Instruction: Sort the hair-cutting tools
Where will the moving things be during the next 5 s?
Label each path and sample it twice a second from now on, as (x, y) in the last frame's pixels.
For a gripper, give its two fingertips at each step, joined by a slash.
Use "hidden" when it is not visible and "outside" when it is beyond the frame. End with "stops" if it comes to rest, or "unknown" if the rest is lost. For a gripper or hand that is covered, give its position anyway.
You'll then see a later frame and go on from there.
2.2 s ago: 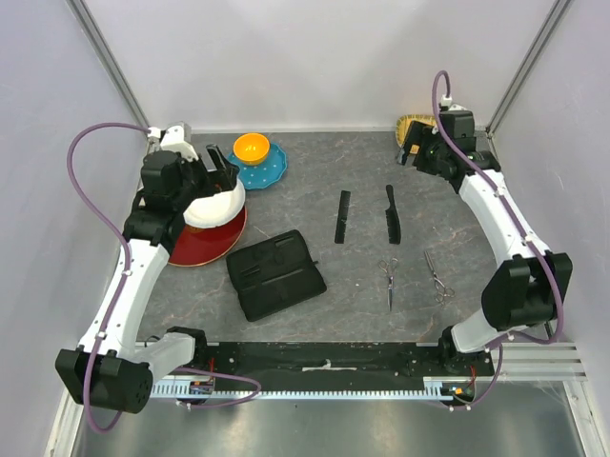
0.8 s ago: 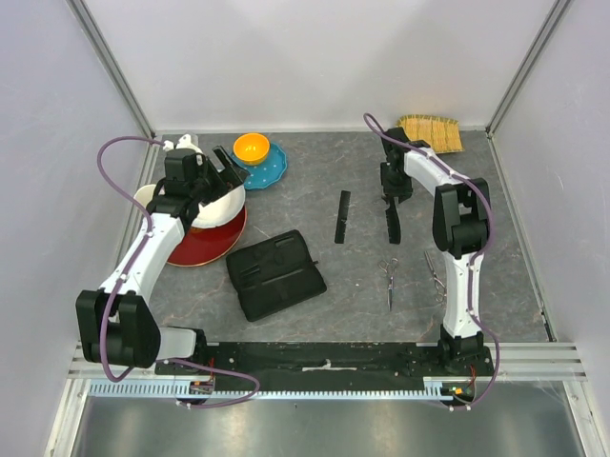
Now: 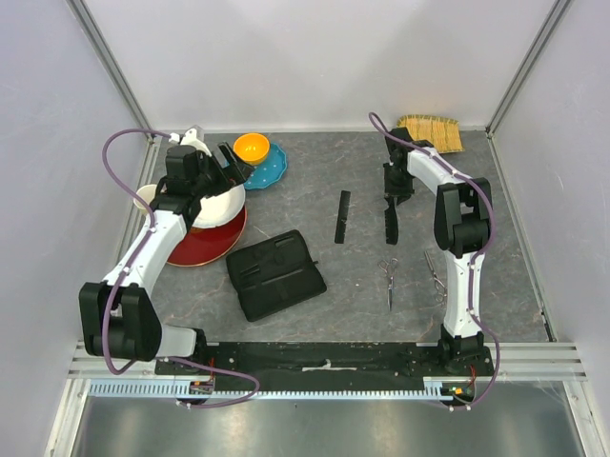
black comb with handle: (391, 215) (390, 216) (389, 217) (388, 222) (386, 226) (387, 226) (388, 226) (386, 225) (378, 221) (366, 217) (348, 212)
robot's left gripper: (228, 179)/(252, 168) (235, 179)/(258, 169) (276, 189)/(297, 184) (311, 197)/(328, 195) (317, 204)/(334, 202) (321, 204)/(337, 202) (323, 205)/(338, 203) (324, 206)/(340, 204) (326, 208)/(341, 206) (336, 218)/(350, 216) (348, 222)/(361, 219)
robot's right gripper: (390, 203)/(397, 204) (391, 204)/(394, 204) (390, 207)/(392, 207) (384, 209)/(385, 210) (383, 210)/(391, 211) (386, 216)/(392, 217) (387, 216)/(389, 216) (386, 214)/(388, 214) (381, 210)/(383, 211) (367, 204)/(369, 204) (348, 202)/(349, 203)

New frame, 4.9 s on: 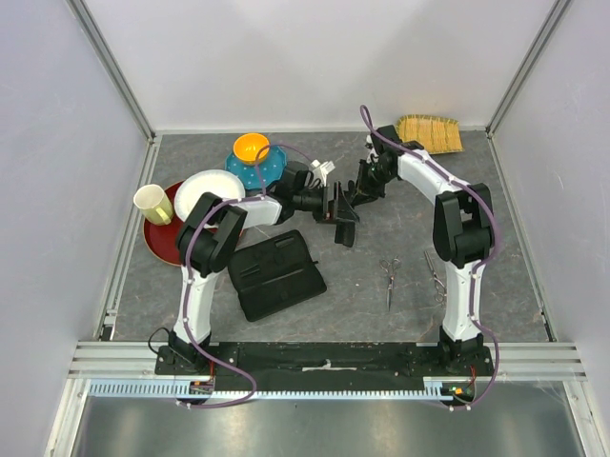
black comb with handle: (350, 213) (342, 209) (335, 174) (325, 131) (306, 84) (299, 90) (292, 101) (285, 111) (283, 116) (282, 118) (279, 108)
robot's left gripper: (345, 222)/(359, 220) (353, 221)/(355, 220) (353, 214)/(353, 214) (336, 121)/(336, 121) (326, 86)/(326, 86) (320, 92)/(327, 82) (268, 96)/(274, 86) (270, 105)/(273, 102) (269, 111)/(274, 108) (271, 105)/(271, 105) (264, 93)/(264, 93)
robot's right gripper: (352, 202)/(353, 203) (344, 198)/(346, 199) (343, 182)/(359, 188) (334, 142)/(352, 151) (323, 118)/(325, 121) (315, 120)/(315, 120) (318, 135)/(318, 135) (319, 144)/(319, 144) (319, 146)/(319, 146) (318, 151)/(318, 151) (321, 144)/(320, 139)

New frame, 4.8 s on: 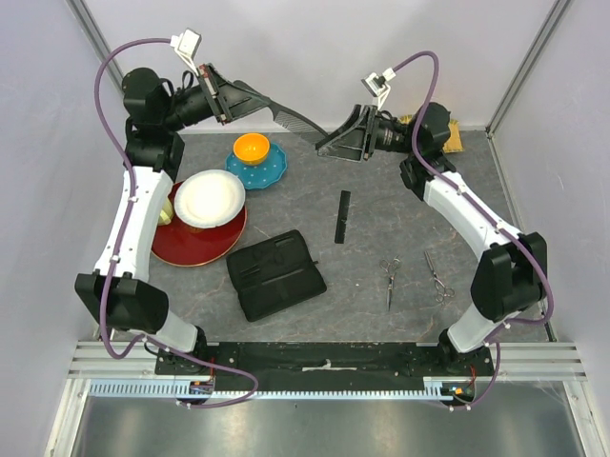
black comb with handle: (280, 113) (277, 100) (277, 101) (276, 101) (315, 143) (324, 212) (328, 257) (329, 260) (334, 266) (340, 273) (329, 271)
black zip case: (276, 275) (276, 275) (276, 275) (276, 275) (276, 275) (276, 275) (277, 275) (282, 274) (292, 270) (302, 266) (307, 263)
robot's left gripper: (269, 99)/(269, 99) (258, 87)/(258, 87) (257, 89)/(257, 89) (256, 91)/(257, 89) (240, 166)/(252, 158) (239, 258)/(253, 245) (225, 287)/(250, 268) (249, 287)/(268, 270) (256, 264)/(274, 249) (262, 275)/(275, 264) (269, 277)/(279, 269)
robot's right gripper: (319, 151)/(317, 146) (322, 122)/(322, 120) (307, 107)/(307, 108) (302, 108)/(302, 108) (332, 145)/(332, 145) (337, 237)/(337, 237) (343, 250)/(343, 250) (345, 249)/(345, 249) (352, 245)/(352, 245) (362, 265)/(362, 265) (359, 267)/(359, 267)

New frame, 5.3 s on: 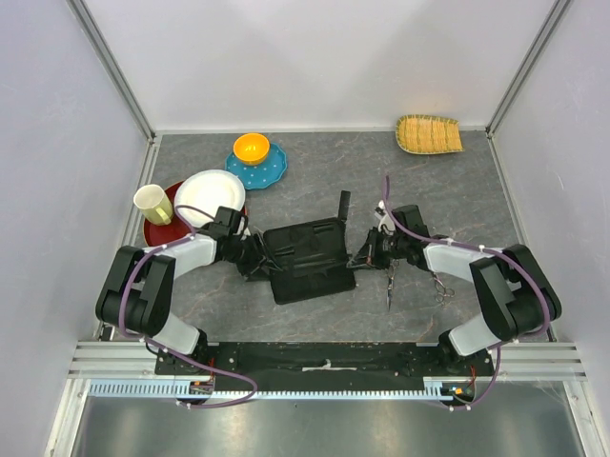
black comb with handle: (322, 270) (320, 264) (320, 258) (320, 252) (317, 252) (313, 256) (312, 256) (312, 255) hidden hidden hidden
black zip case: (309, 261) (308, 255) (307, 251) (306, 247) (306, 247) (306, 247) (306, 247) (307, 245) (312, 242) stops
robot's left gripper: (270, 278)/(281, 269) (273, 279)/(284, 269) (274, 278)/(283, 271) (274, 275)/(283, 269) (274, 272)/(284, 267) (274, 273)/(285, 266) (274, 273)/(285, 266) (275, 272)/(285, 266) (275, 270)/(286, 263) (273, 266)/(285, 259) (265, 260)/(279, 252)
robot's right gripper: (349, 266)/(349, 266) (338, 257)/(338, 257) (343, 249)/(343, 249) (346, 243)/(346, 243) (340, 239)/(340, 239) (328, 244)/(328, 244) (323, 243)/(328, 244) (325, 239)/(334, 239) (335, 230)/(346, 230) (356, 213)/(365, 213) (356, 206)/(368, 208)

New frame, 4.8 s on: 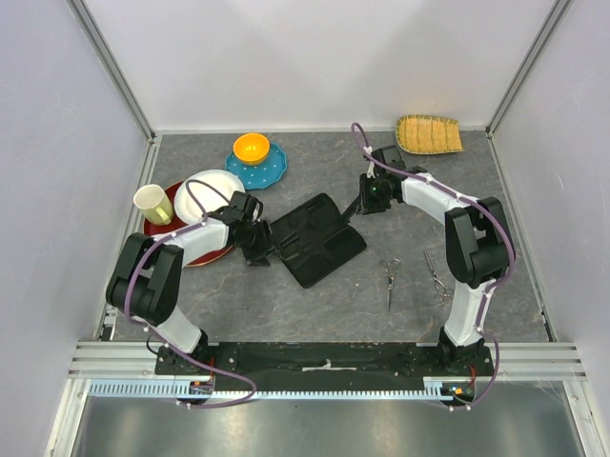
straight black comb: (347, 214) (349, 212) (349, 212) (372, 208) (387, 214) (390, 224) stops
robot's left gripper: (269, 263)/(282, 256) (258, 241)/(275, 234) (248, 239)/(265, 231) (247, 239)/(265, 230) (249, 239)/(265, 231) (250, 240)/(266, 233) (251, 235)/(268, 227) (241, 232)/(265, 220) (240, 228)/(264, 217) (242, 226)/(264, 215) (248, 223)/(268, 213)
robot's right gripper: (358, 212)/(363, 212) (355, 195)/(373, 199) (359, 193)/(374, 197) (377, 197)/(387, 198) (383, 205)/(394, 204) (382, 212)/(399, 213) (385, 210)/(402, 215) (382, 221)/(397, 227) (385, 220)/(397, 226) stops

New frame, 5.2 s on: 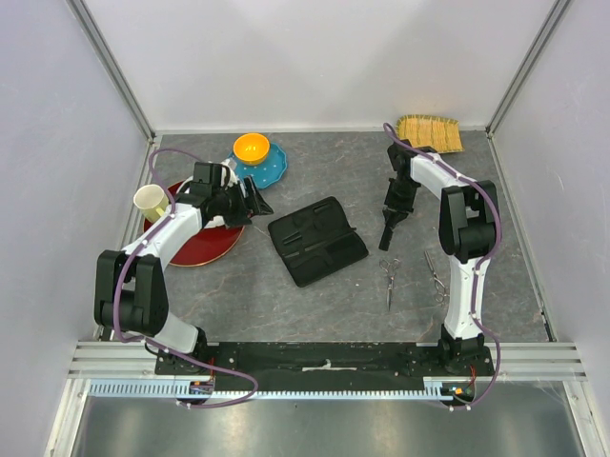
robot's left gripper: (252, 221)/(271, 211) (257, 217)/(275, 208) (257, 217)/(276, 208) (258, 218)/(276, 209) (271, 220)/(288, 212) (288, 221)/(304, 216) (293, 220)/(310, 215) (293, 221)/(310, 216) (294, 220)/(310, 215) (299, 221)/(315, 217) (302, 225)/(318, 221)
robot's right gripper: (388, 223)/(394, 224) (387, 222)/(401, 226) (390, 223)/(401, 226) (392, 224)/(399, 226) (391, 224)/(398, 225) (388, 221)/(394, 223) (385, 227)/(401, 231) (385, 234)/(392, 235) (383, 233)/(393, 235) (383, 234)/(397, 236) (386, 237)/(394, 239)

